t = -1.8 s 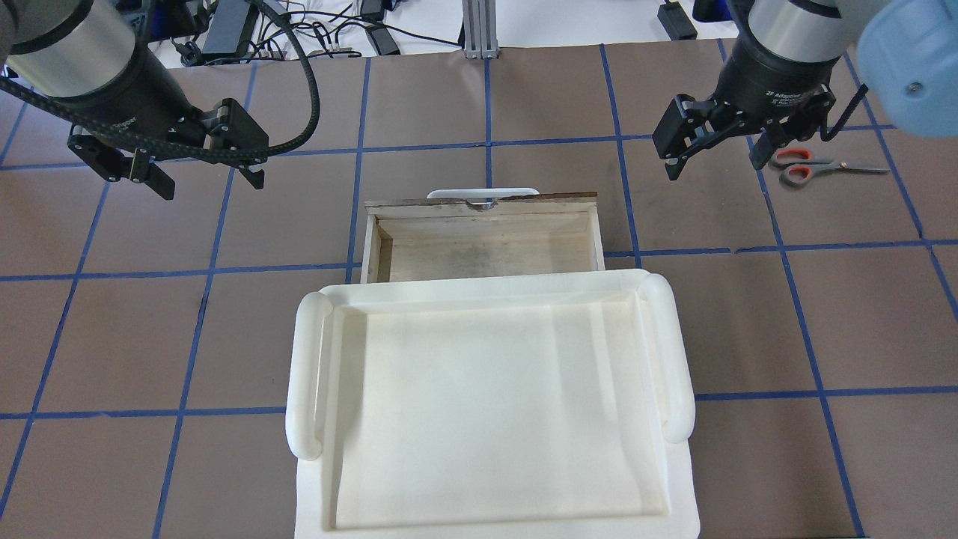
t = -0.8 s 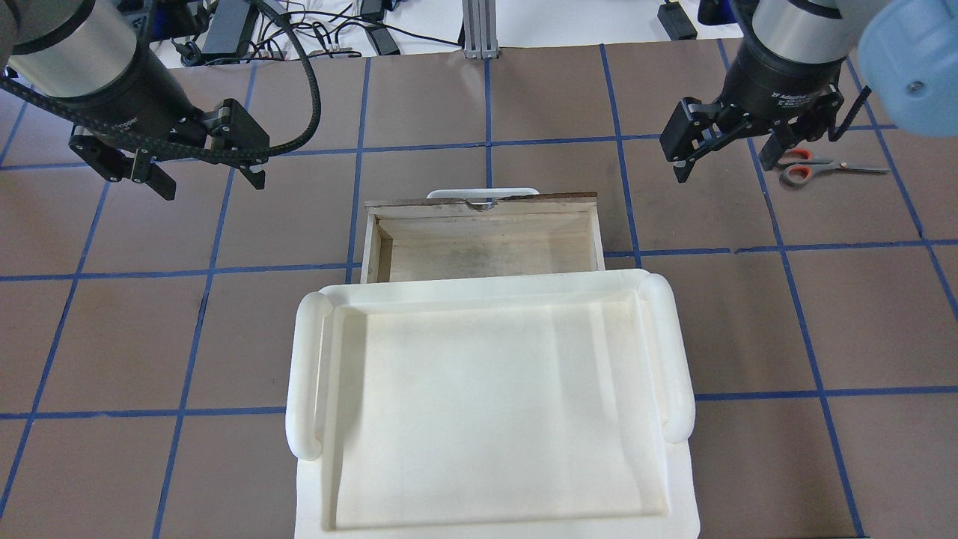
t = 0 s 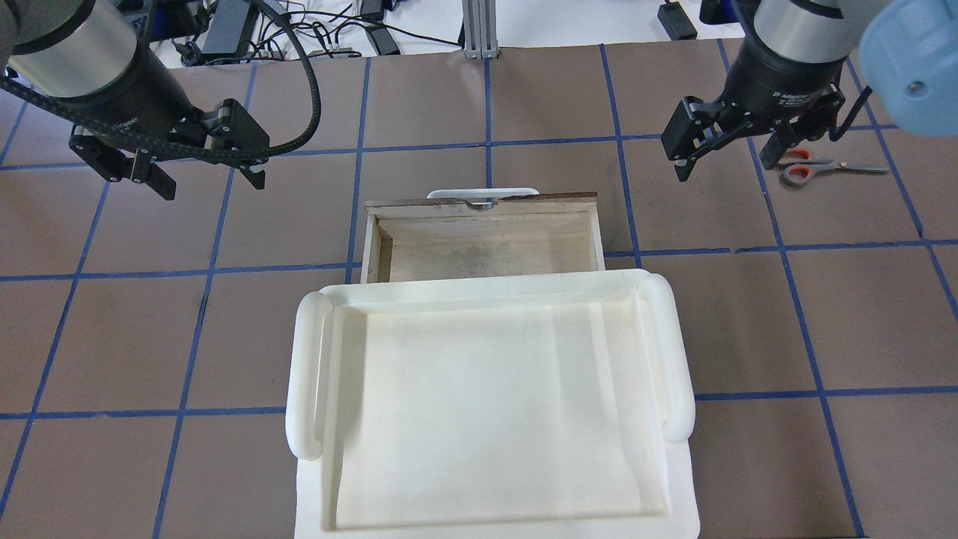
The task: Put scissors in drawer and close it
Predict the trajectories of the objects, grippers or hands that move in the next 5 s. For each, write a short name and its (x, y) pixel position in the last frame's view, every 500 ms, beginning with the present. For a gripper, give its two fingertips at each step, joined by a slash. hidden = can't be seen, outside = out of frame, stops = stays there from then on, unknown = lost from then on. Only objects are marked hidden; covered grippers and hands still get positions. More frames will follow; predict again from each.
right gripper: (683, 180)/(766, 168) (681, 179)/(765, 167) (680, 178)/(764, 166) (682, 178)/(764, 166) (702, 174)/(781, 164) (750, 173)/(819, 149) (787, 168)/(820, 138) (816, 169)/(842, 141) (845, 170)/(864, 145) (857, 174)/(872, 149) (853, 179)/(867, 153)

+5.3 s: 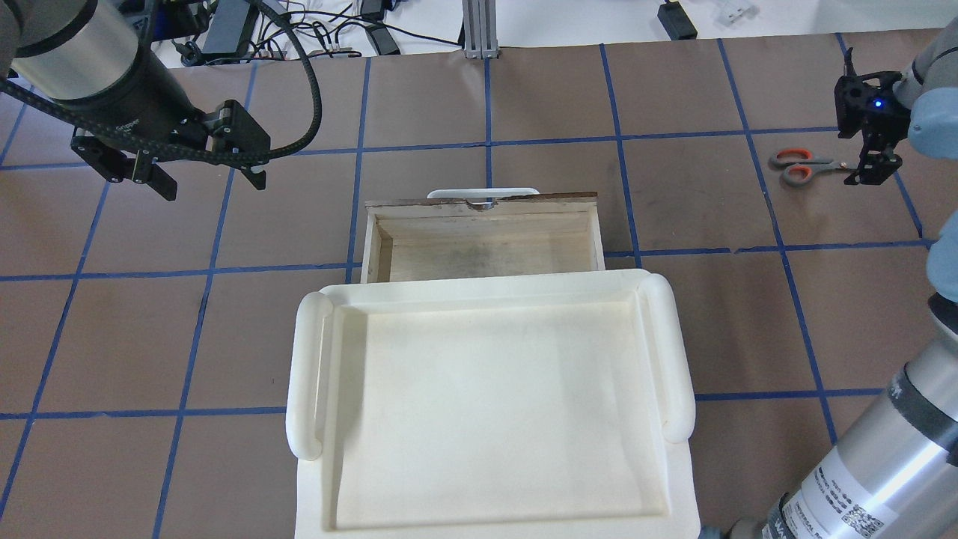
orange and grey scissors: (820, 168) (820, 168) (820, 168) (820, 168) (820, 169) (819, 167) (812, 148) (766, 124) (674, 129) (574, 156) (516, 195)
left gripper: (172, 198)/(262, 187) (172, 197)/(262, 186) (172, 196)/(262, 186) (172, 197)/(262, 187) (172, 198)/(262, 188) (172, 199)/(262, 189) (172, 198)/(262, 188) (172, 193)/(262, 180) (169, 182)/(259, 169) (167, 171)/(256, 158) (168, 170)/(257, 157)
right gripper: (850, 183)/(864, 156) (846, 183)/(858, 157) (841, 182)/(853, 157) (840, 180)/(848, 160) (839, 178)/(843, 163) (836, 174)/(838, 162) (826, 154)/(828, 143) (778, 130)/(780, 119) (686, 135)/(688, 124) (586, 163)/(587, 151) (526, 202)/(526, 190)

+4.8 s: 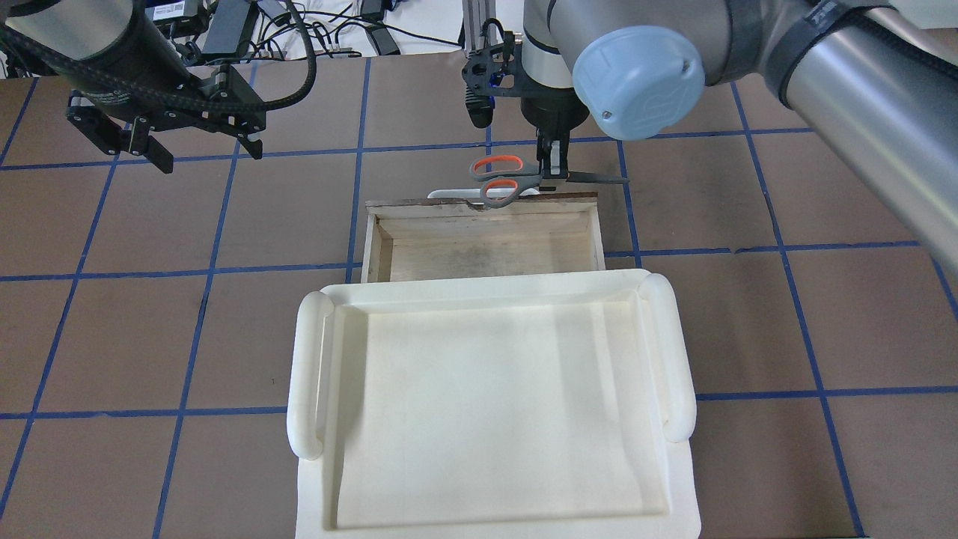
orange and grey scissors: (537, 180) (487, 215) (471, 243) (470, 260) stops
left gripper: (168, 169)/(257, 156) (168, 172)/(257, 158) (168, 175)/(258, 162) (169, 178)/(259, 165) (170, 176)/(260, 161) (170, 174)/(260, 158) (188, 170)/(276, 154) (255, 162)/(336, 148) (323, 154)/(396, 141) (383, 154)/(449, 141) (410, 177)/(472, 161)
right gripper: (549, 187)/(549, 175) (495, 223)/(493, 211) (474, 250)/(473, 238) (472, 269)/(472, 256) (493, 232)/(503, 213) (514, 193)/(536, 170) (541, 163)/(576, 138) (586, 158)/(638, 137) (631, 154)/(700, 137) (665, 150)/(747, 137) (665, 153)/(748, 142)

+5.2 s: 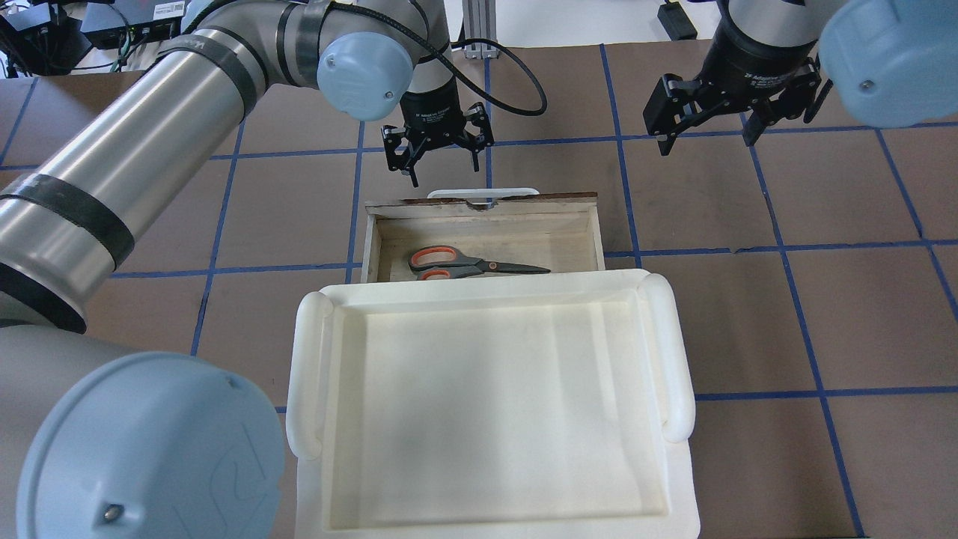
orange and grey scissors: (470, 266) (470, 266) (470, 267) (469, 269) (467, 278) (465, 290) hidden hidden hidden hidden hidden
wooden drawer with white handle: (484, 244) (484, 244) (483, 244) (482, 247) (481, 254) (478, 264) (479, 275) (480, 287) (481, 302) (481, 315) (481, 325)
left gripper: (416, 186)/(477, 169) (420, 194)/(480, 177) (420, 199)/(482, 186) (418, 204)/(481, 192) (415, 213)/(478, 198) (411, 225)/(474, 210) (410, 236)/(474, 220) (411, 247)/(476, 231) (408, 264)/(474, 247) (404, 281)/(470, 262) (399, 288)/(468, 271)

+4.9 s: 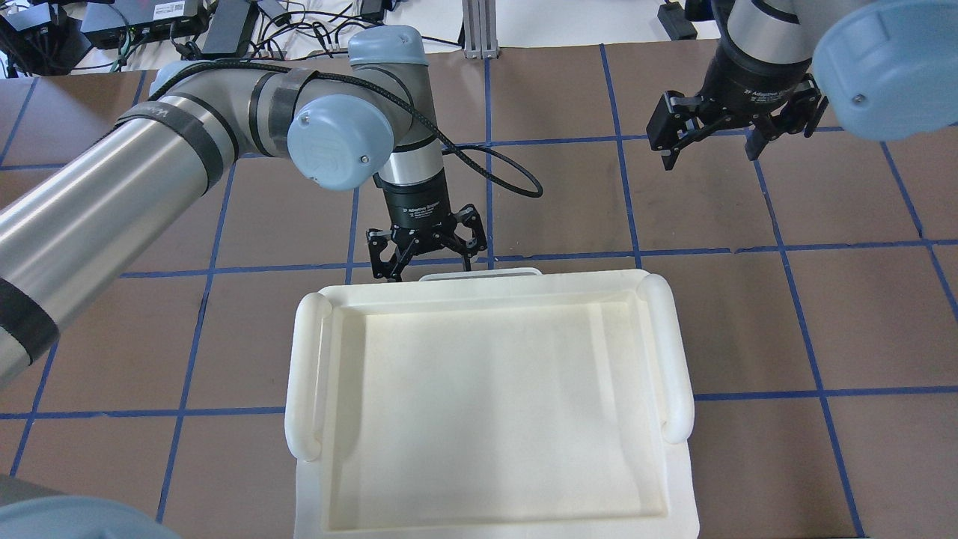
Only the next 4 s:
left gripper: (400, 287)/(469, 269) (394, 292)/(466, 276) (387, 295)/(462, 280) (382, 284)/(456, 269) (362, 242)/(432, 223) (275, 182)/(356, 171) (224, 159)/(312, 149) (210, 164)/(298, 152) (207, 171)/(296, 160)

